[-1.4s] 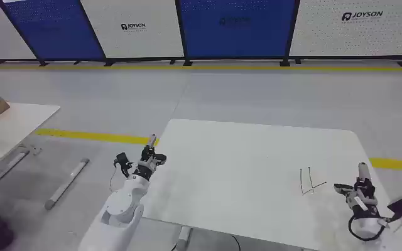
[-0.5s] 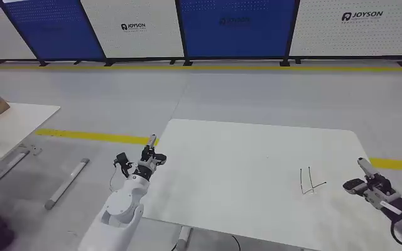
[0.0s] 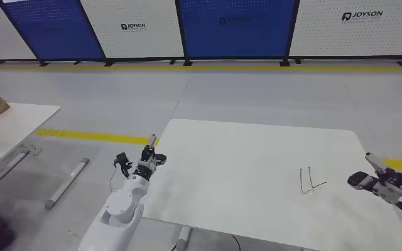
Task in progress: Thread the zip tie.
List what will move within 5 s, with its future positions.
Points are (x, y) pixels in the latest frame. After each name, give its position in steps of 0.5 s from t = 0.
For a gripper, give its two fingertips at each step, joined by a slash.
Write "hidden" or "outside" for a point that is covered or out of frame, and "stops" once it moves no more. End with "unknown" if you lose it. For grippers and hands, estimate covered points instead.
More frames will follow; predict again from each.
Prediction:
robot's right gripper: (368, 154)/(349, 176) (338, 147)/(336, 175) (327, 154)/(326, 183) (332, 156)/(327, 180) (338, 166)/(336, 183) (335, 170)/(334, 182) (333, 168)/(335, 184) (324, 169)/(332, 187) (316, 170)/(329, 186) (315, 170)/(328, 186) (318, 172)/(329, 188)

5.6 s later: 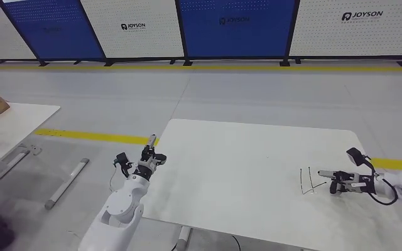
black zip tie: (315, 188) (315, 188) (315, 188) (315, 188) (313, 175) (294, 173) (268, 163) (266, 159) (256, 156) (247, 155) (238, 160)
robot's left gripper: (161, 156)/(153, 134) (161, 156)/(153, 134) (161, 156)/(153, 134) (161, 156)/(153, 134) (161, 156)/(153, 134) (161, 156)/(153, 134) (161, 156)/(153, 134) (176, 154)/(174, 134) (192, 164)/(198, 146) (205, 169)/(221, 162) (215, 171)/(233, 166)
robot's right gripper: (319, 172)/(330, 189) (320, 177)/(325, 184) (321, 179)/(324, 183) (321, 182)/(322, 182) (322, 168)/(322, 169) (305, 171)/(305, 171) (277, 158)/(277, 158) (275, 147)/(275, 147) (262, 151)/(262, 151) (252, 153)/(252, 153) (243, 159)/(244, 159)

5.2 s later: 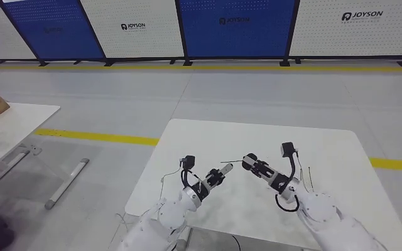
black zip tie: (235, 161) (229, 163) (228, 161) (228, 161) (228, 161) (221, 160) (214, 159) (212, 164) (208, 157) (207, 156) (212, 166)
robot's left gripper: (218, 173)/(232, 164) (220, 169)/(224, 150) (223, 169)/(225, 147) (226, 168)/(226, 147) (230, 162)/(230, 155) (229, 157)/(229, 157) (224, 155)/(224, 155) (215, 161)/(215, 161) (213, 150)/(213, 150) (207, 152)/(207, 152) (216, 164)/(216, 163)
robot's right gripper: (242, 158)/(242, 158) (236, 159)/(236, 159) (236, 158)/(236, 158) (236, 158)/(236, 158) (236, 158)/(236, 158) (236, 158)/(236, 159) (248, 153)/(249, 161) (269, 158)/(264, 168) stops

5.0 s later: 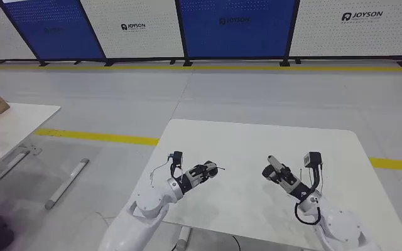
black zip tie: (212, 166) (213, 165) (216, 165) (219, 170) stops
robot's left gripper: (216, 164)/(216, 163) (217, 163)/(217, 163) (220, 159)/(220, 158) (223, 166)/(223, 166) stops
robot's right gripper: (269, 158)/(264, 168) (269, 158)/(264, 168) (269, 158)/(264, 168) (269, 158)/(264, 168) (269, 158)/(264, 168) (261, 163)/(260, 170) (289, 160)/(304, 170) (286, 159)/(313, 163) (294, 166)/(329, 166) (291, 171)/(321, 173) (286, 174)/(316, 181)

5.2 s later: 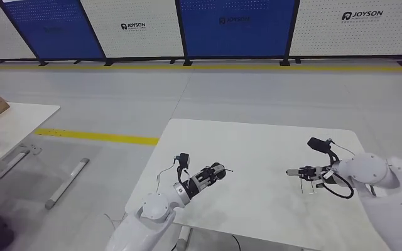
black zip tie: (301, 181) (301, 181) (301, 181) (301, 181) (301, 181) (301, 181) (301, 181) (301, 181) (301, 180) (301, 178) (300, 172)
robot's right gripper: (286, 173)/(315, 182) (283, 172)/(314, 181) (289, 173)/(314, 181) (296, 177)/(311, 182) (298, 177)/(310, 180) (296, 178)/(311, 181) (295, 180)/(308, 182) (295, 182)/(306, 184) (300, 183)/(300, 183) (298, 182)/(298, 182) (299, 171)/(299, 171)

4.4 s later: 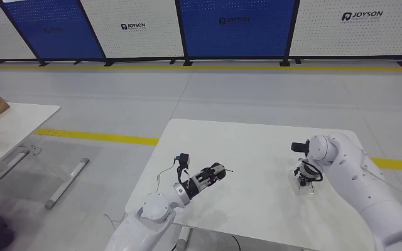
black zip tie: (219, 169) (219, 169) (219, 169) (219, 169) (219, 169) (219, 169) (219, 169) (219, 169) (221, 168) (227, 167) (231, 167)
black zip tie: (301, 179) (300, 173) (299, 166) (295, 161) (283, 158) (283, 158) (283, 158) (278, 157) (272, 156) (269, 158) (264, 160)
robot's left gripper: (224, 166)/(224, 165) (224, 166)/(224, 165) (224, 166)/(224, 165) (224, 166)/(224, 165) (224, 166)/(224, 165) (224, 166)/(224, 165) (224, 166)/(224, 165) (224, 166)/(224, 165) (224, 166)/(224, 165) (234, 164)/(234, 164) (234, 164)/(235, 163)
robot's right gripper: (298, 182)/(299, 182) (298, 176)/(298, 176) (301, 166)/(302, 166) (288, 159)/(288, 159) (279, 156)/(279, 156) (279, 156)/(279, 156) (279, 156)/(279, 156) (279, 156)/(279, 156) (268, 153)/(268, 153) (262, 157)/(262, 157) (259, 158)/(259, 158)

